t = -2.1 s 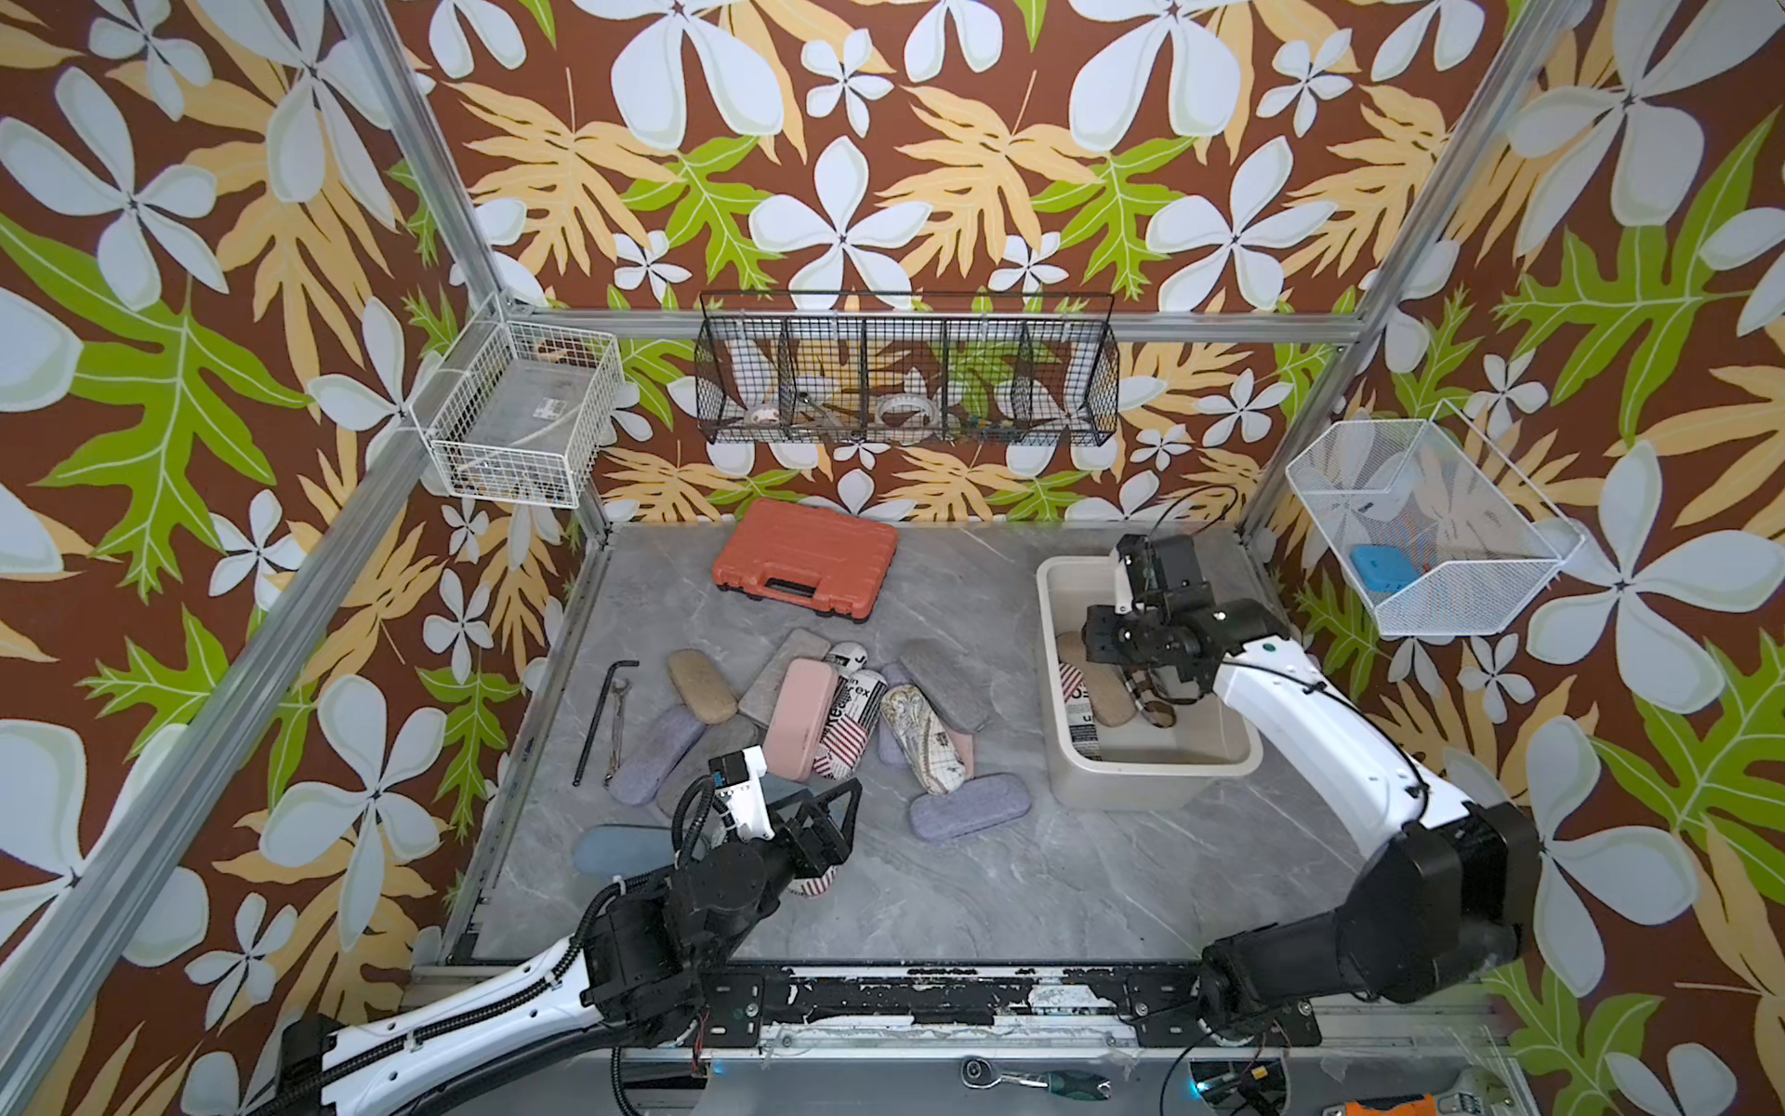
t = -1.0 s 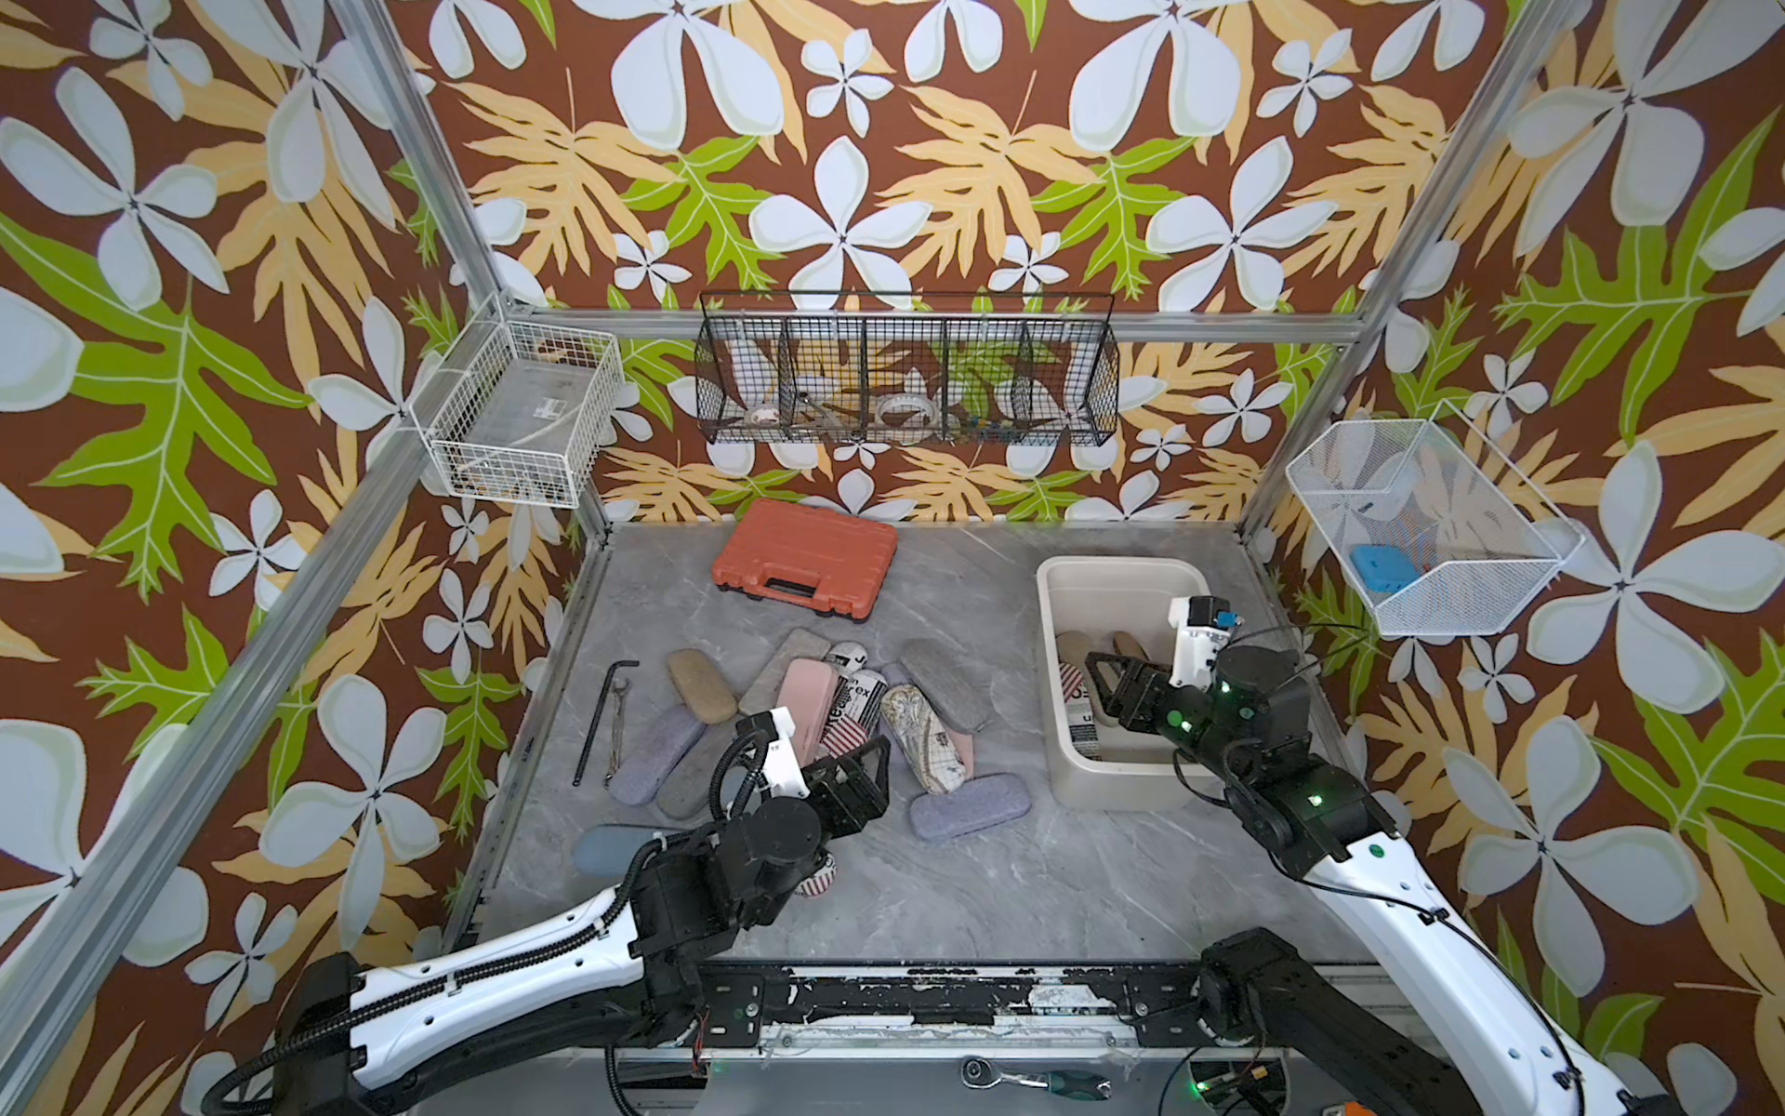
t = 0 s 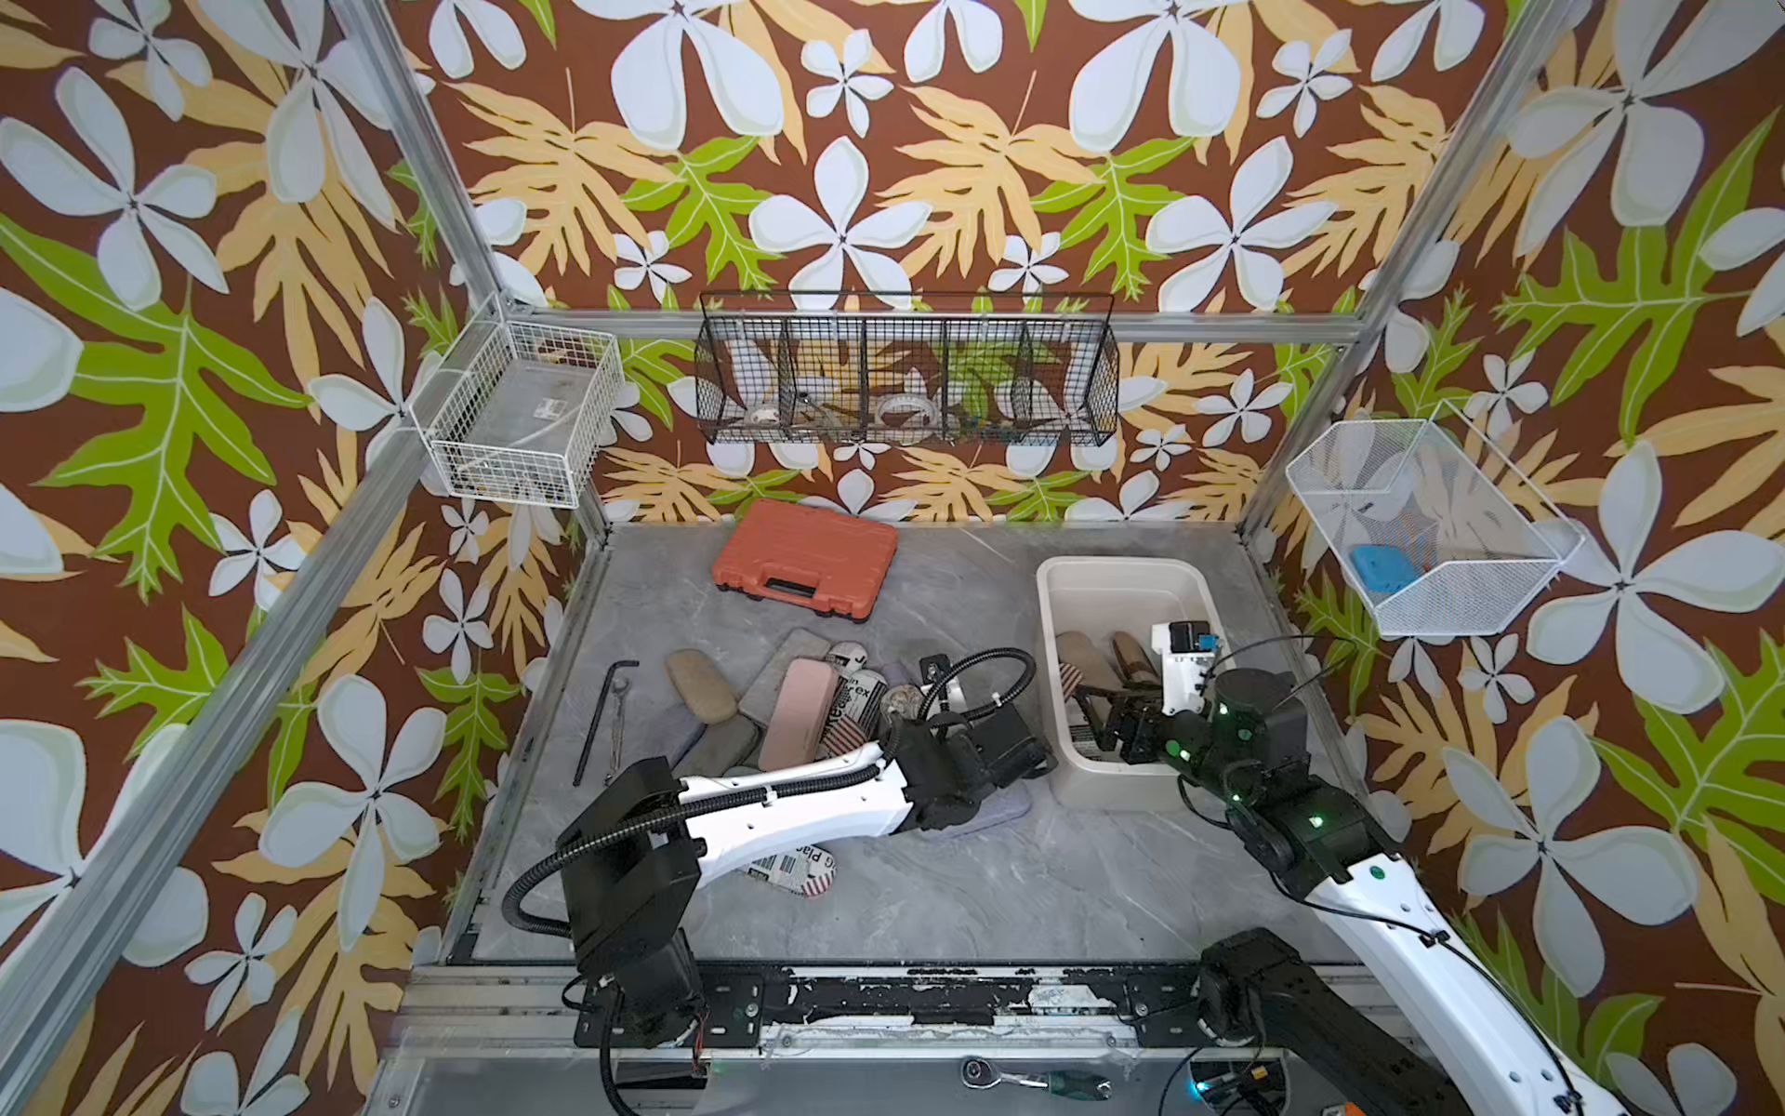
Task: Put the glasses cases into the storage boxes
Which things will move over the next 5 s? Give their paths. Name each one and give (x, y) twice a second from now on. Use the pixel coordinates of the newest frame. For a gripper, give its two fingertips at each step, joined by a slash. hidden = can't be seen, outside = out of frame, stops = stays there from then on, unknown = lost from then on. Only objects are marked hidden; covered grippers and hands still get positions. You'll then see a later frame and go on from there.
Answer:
beige map-print glasses case: (926, 737) (926, 737) (926, 737) (926, 737) (926, 737) (921, 735) (923, 729) (931, 720) (923, 715) (915, 687) (1039, 623)
robot's left gripper: (927, 745)/(1003, 729) (932, 754)/(1007, 744) (904, 766)/(975, 756) (901, 765)/(962, 755) (892, 764)/(950, 755) (896, 765)/(940, 759) (888, 763)/(935, 758) (910, 755)/(954, 760) (905, 750)/(946, 757) (879, 746)/(944, 758) (756, 738)/(817, 715)
robot's right gripper: (1077, 690)/(1121, 688) (1084, 685)/(1140, 682) (1086, 688)/(1144, 686) (1086, 690)/(1143, 687) (1082, 693)/(1137, 690) (1084, 689)/(1136, 687) (1075, 682)/(1119, 682) (972, 684)/(1009, 679) (910, 687)/(943, 684) (892, 690)/(906, 688) (1000, 560)/(1020, 559)

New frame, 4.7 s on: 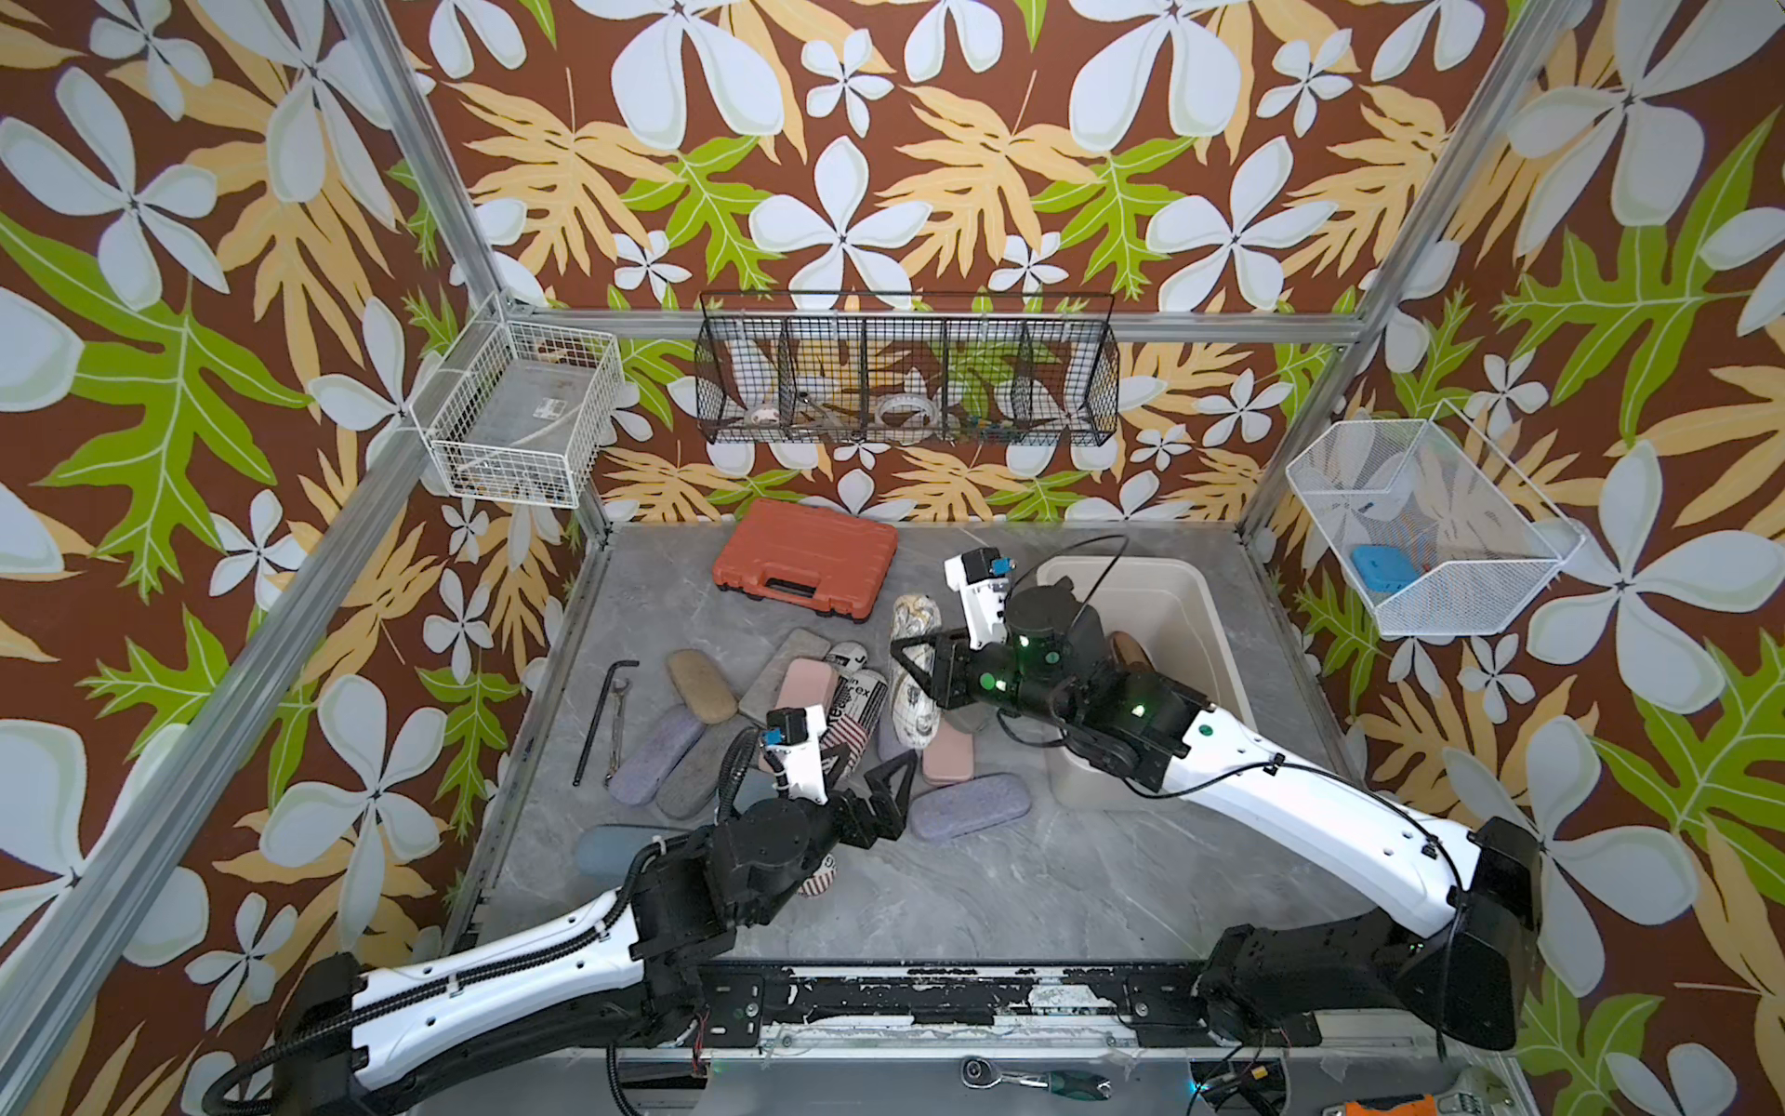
beige map-print glasses case: (915, 670) (1121, 591) (1147, 645) (1153, 658) stops
pink glasses case: (800, 717) (800, 717) (800, 717) (800, 717) (800, 717) (800, 717) (800, 717) (798, 717) (800, 717) (809, 702) (842, 697)
robot's left gripper: (849, 747)/(914, 754) (736, 722)/(795, 690) (769, 707)/(807, 671) (779, 699)/(814, 667) (851, 720)/(897, 703) (834, 745)/(898, 725) (748, 707)/(819, 690) (766, 689)/(832, 691) (787, 697)/(835, 697) (791, 684)/(836, 682) (830, 670)/(866, 654)
robot's right gripper: (896, 646)/(911, 644) (1095, 556)/(1117, 557) (1157, 620)/(1181, 620) (1129, 637)/(1173, 635) (1083, 620)/(1130, 624) (1073, 667)/(1122, 671) (1058, 674)/(1106, 676) (1062, 669)/(1115, 670) (1065, 666)/(1115, 667) (1071, 648)/(1117, 650) (969, 679)/(1016, 665)

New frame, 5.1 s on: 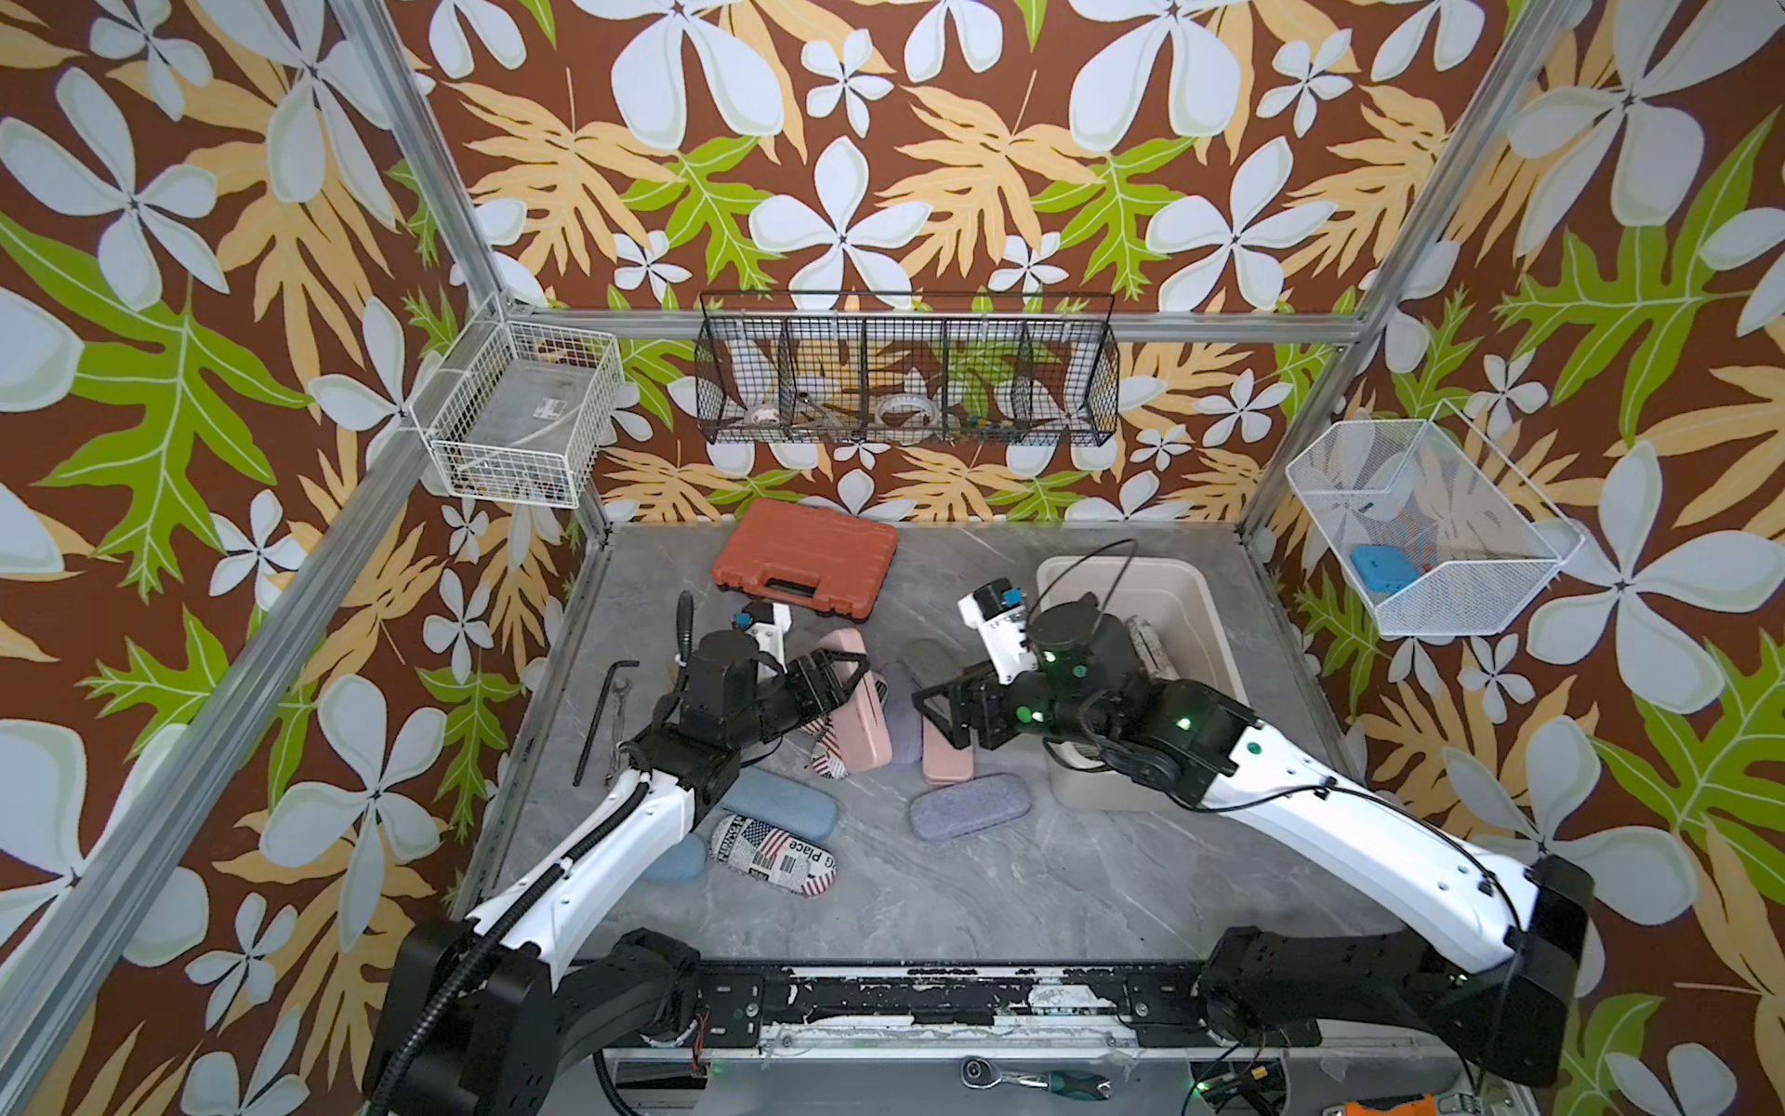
pink glasses case: (853, 697) (853, 687) (853, 678) (883, 653) (998, 632) (1110, 661) (1088, 700) stops
robot's left gripper: (835, 678)/(866, 660) (834, 673)/(859, 652) (838, 664)/(861, 643) (794, 634)/(835, 609) (712, 698)/(753, 668) (776, 766)/(796, 733) (778, 745)/(800, 713) (774, 717)/(796, 684) (861, 701)/(896, 673) (851, 714)/(891, 687) (817, 701)/(886, 687)
robot's right gripper: (917, 698)/(965, 676) (852, 709)/(892, 687) (854, 710)/(870, 703) (847, 696)/(861, 689) (991, 620)/(1007, 619) (1106, 685)/(1122, 688) (1078, 735)/(1092, 737) (1074, 712)/(1111, 718) (1102, 682)/(1120, 685) (1065, 713)/(1081, 715) (1094, 665)/(1127, 670)

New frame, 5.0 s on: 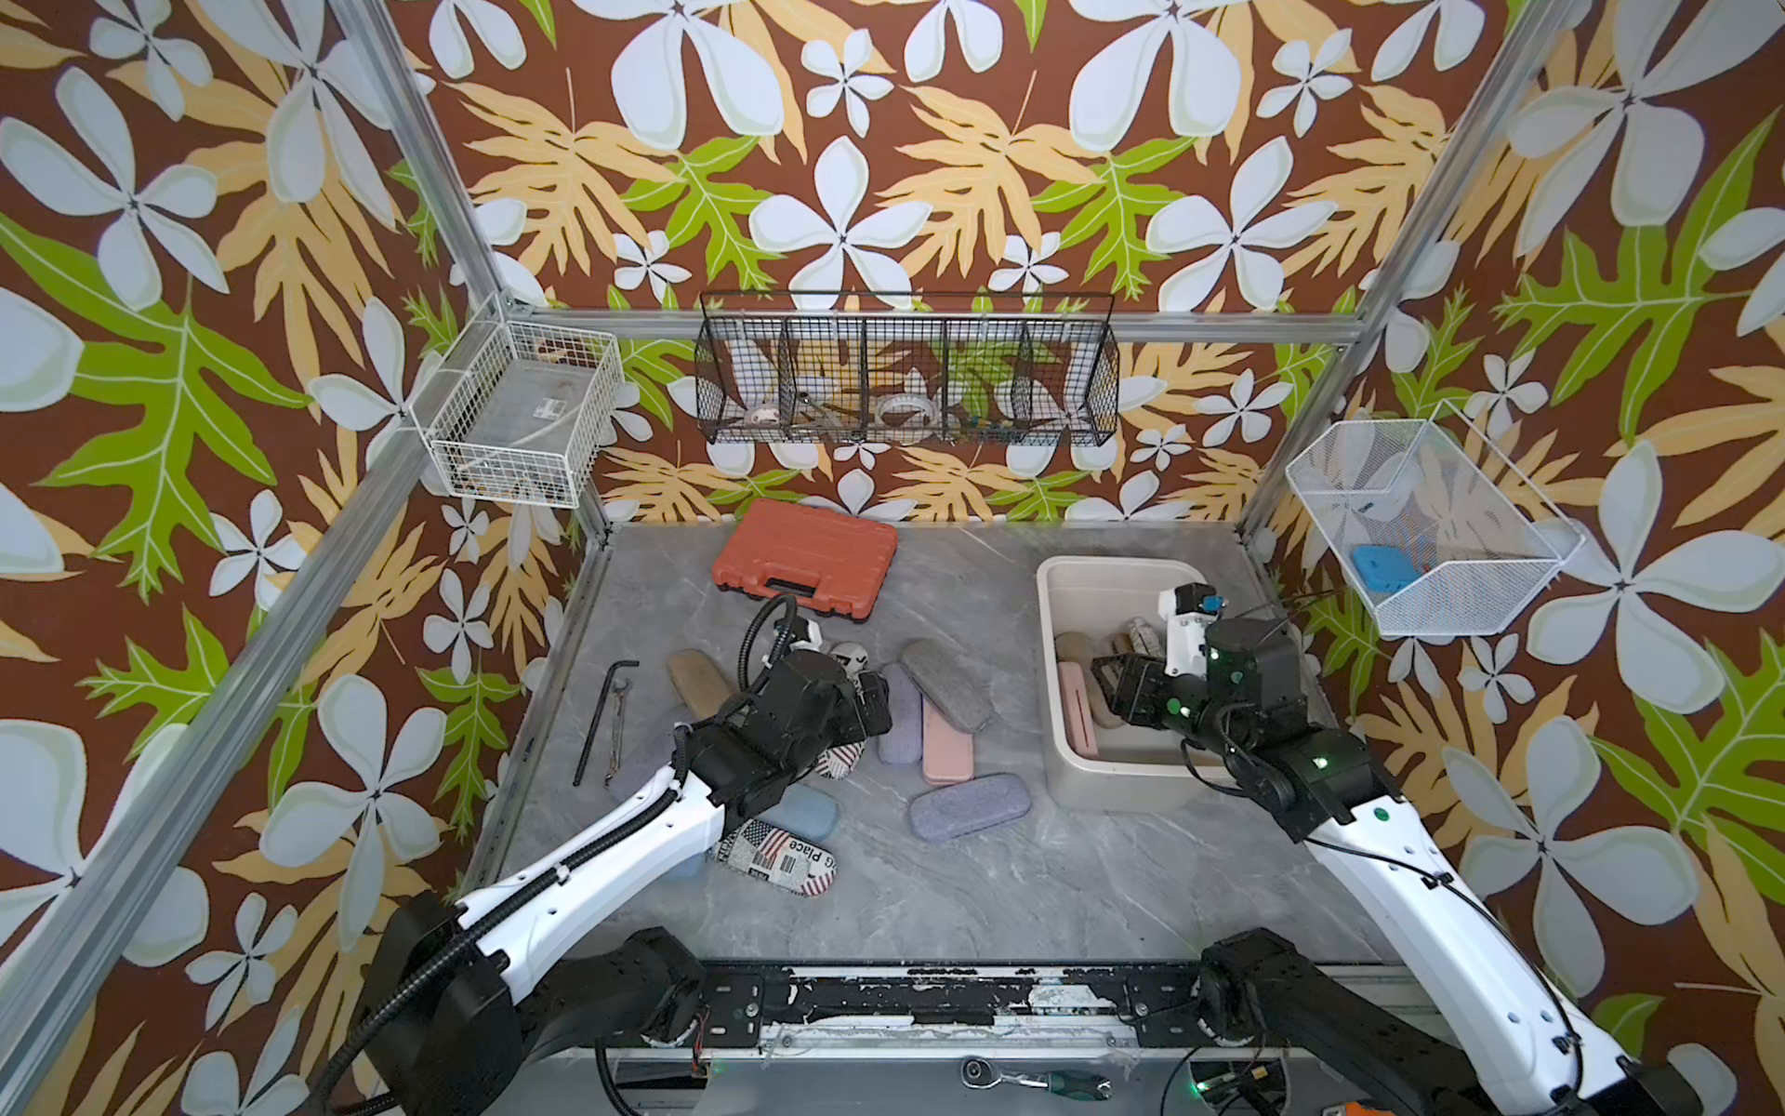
flag and newsprint glasses case: (848, 723) (848, 723) (848, 723) (848, 730) (873, 713) (901, 702) (900, 705) (904, 703) (965, 658) (1068, 625) (1091, 679)
robot's left gripper: (818, 702)/(886, 686) (816, 721)/(885, 730) (820, 744)/(877, 752) (833, 744)/(874, 748) (845, 725)/(889, 729) (895, 721)/(934, 731) (892, 725)/(930, 737) (879, 727)/(935, 747) (799, 754)/(857, 744) (762, 790)/(817, 763) (770, 789)/(826, 761)
robot's right gripper: (1092, 664)/(1125, 669) (1094, 665)/(1129, 671) (1091, 655)/(1122, 662) (1097, 659)/(1128, 667) (1067, 664)/(1097, 670) (921, 667)/(957, 663) (885, 675)/(905, 673) (894, 673)/(909, 670) (956, 620)/(974, 618) (1062, 583)/(1083, 582) (1118, 659)/(1139, 658)

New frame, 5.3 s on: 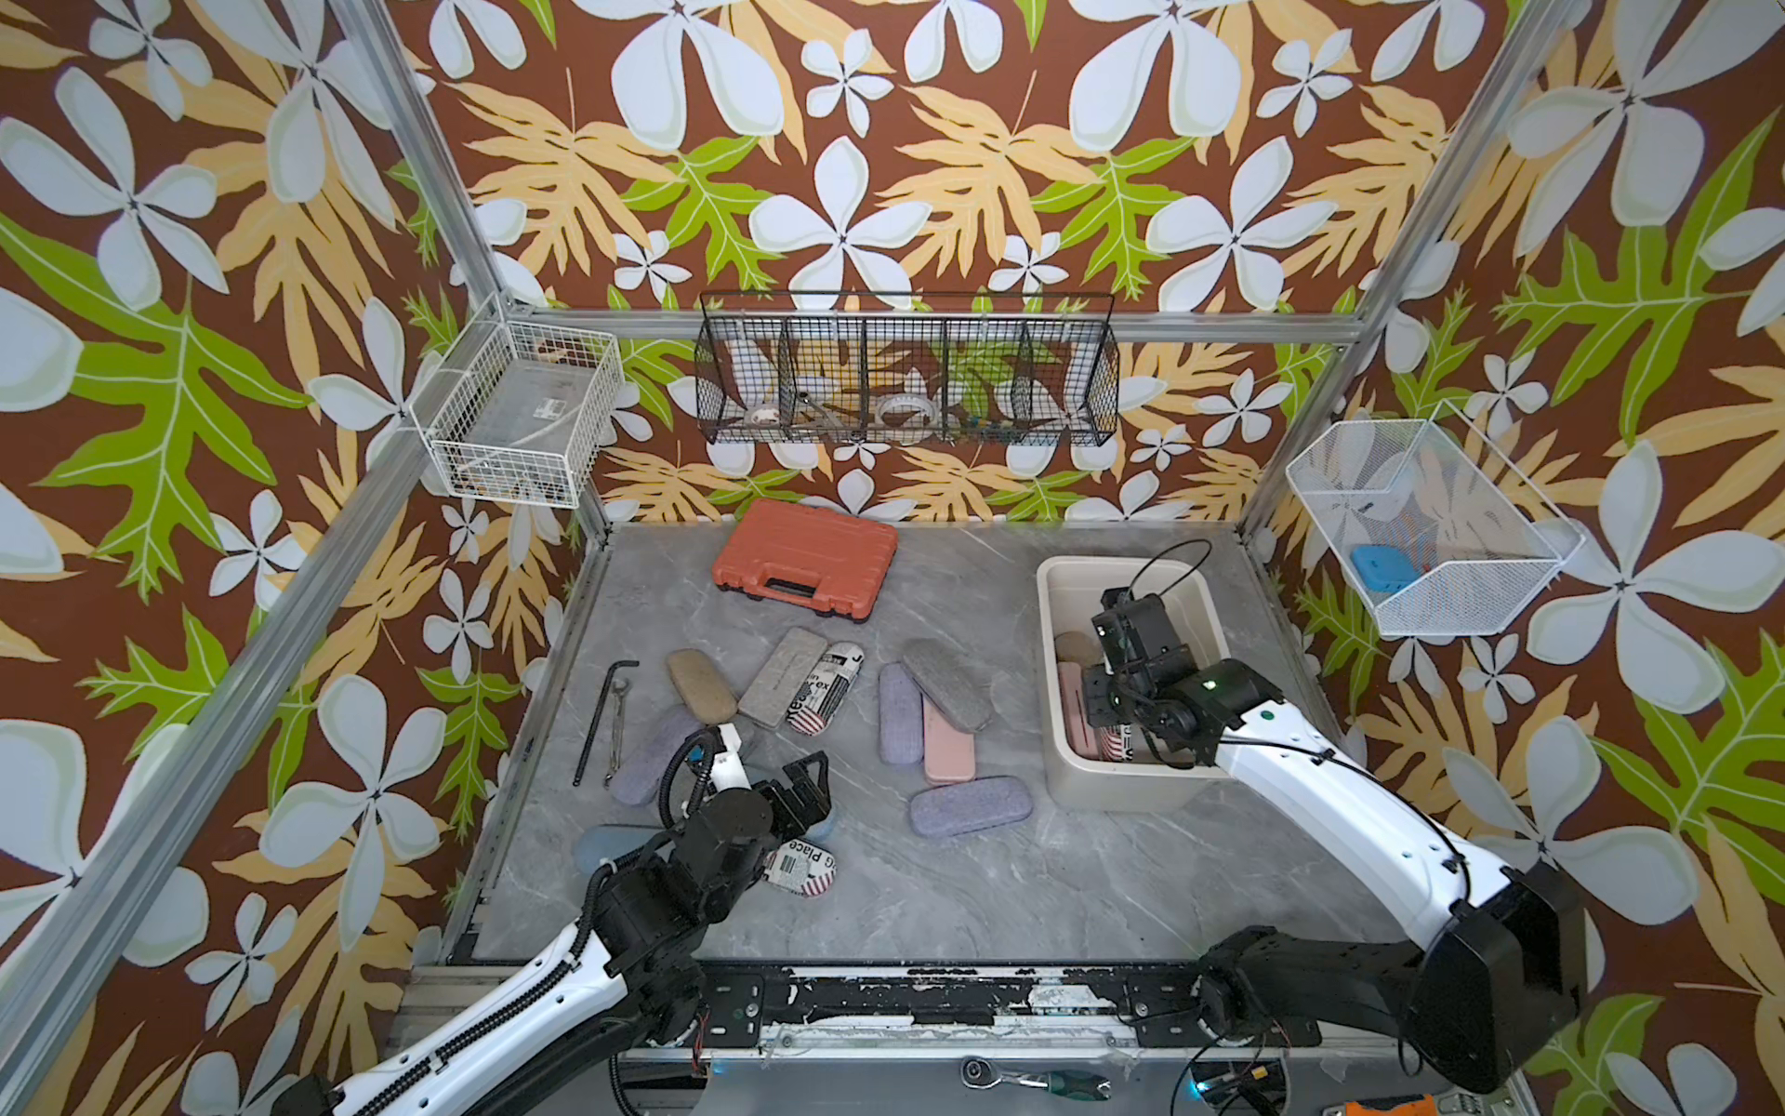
grey glasses case: (943, 684) (943, 684) (943, 684) (943, 684) (943, 684) (943, 684) (945, 684) (951, 684) (980, 647) (1045, 626) (1088, 638)
robot's right gripper: (1099, 685)/(1120, 683) (1081, 688)/(1117, 687) (1068, 677)/(1106, 675) (1031, 676)/(1078, 667) (929, 667)/(978, 645) (913, 688)/(958, 664) (919, 700)/(957, 679) (925, 697)/(955, 681) (920, 642)/(953, 628) (1037, 601)/(1074, 596) (1050, 621)/(1084, 623)

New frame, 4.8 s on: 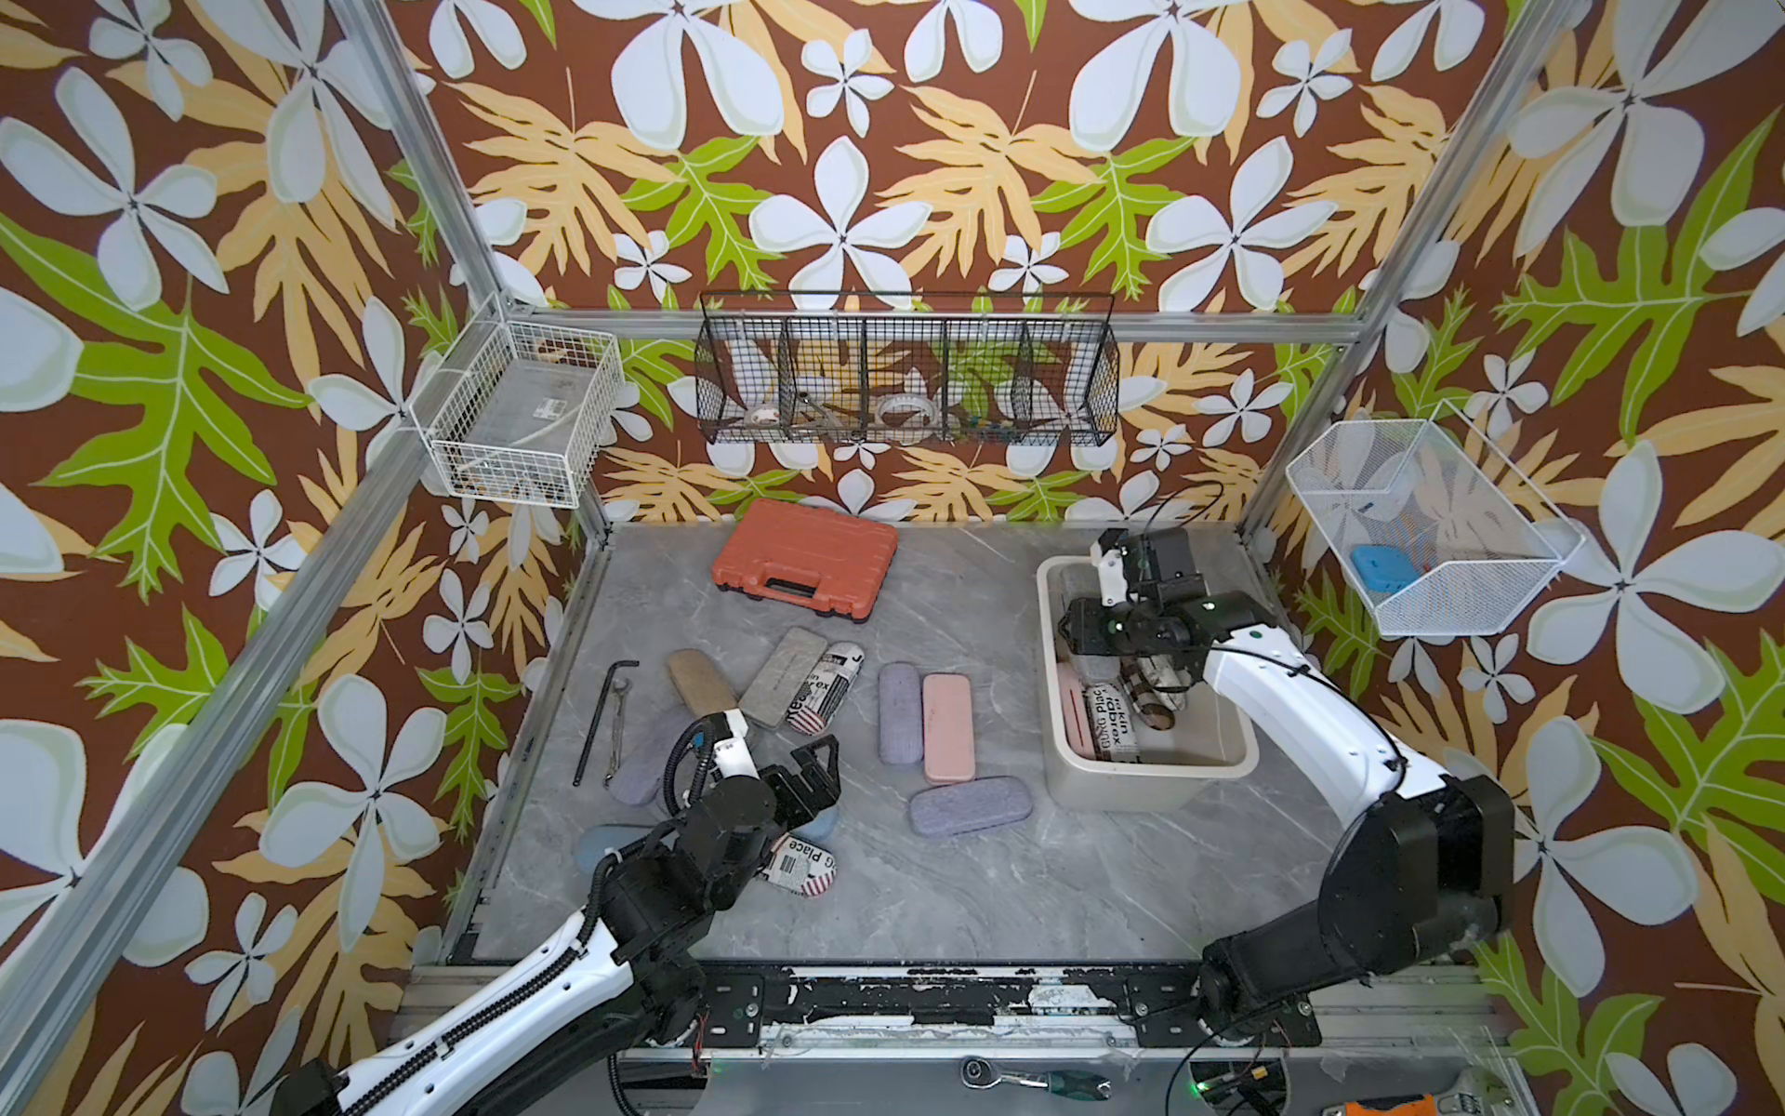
robot's left gripper: (779, 769)/(834, 741) (783, 763)/(837, 736) (791, 769)/(843, 743) (796, 773)/(849, 747) (860, 735)/(916, 722) (884, 720)/(942, 715) (871, 728)/(917, 724) (870, 726)/(917, 726) (869, 728)/(912, 727) (890, 724)/(931, 727) (868, 732)/(904, 734)
robot's right gripper: (1062, 628)/(1098, 628) (1048, 626)/(1088, 630) (1040, 633)/(1079, 638) (1063, 635)/(1104, 640) (1077, 658)/(1129, 662) (1086, 676)/(1141, 679) (1085, 683)/(1139, 686) (1088, 680)/(1142, 682) (1088, 674)/(1137, 676) (1052, 670)/(1091, 674) (945, 665)/(986, 662)

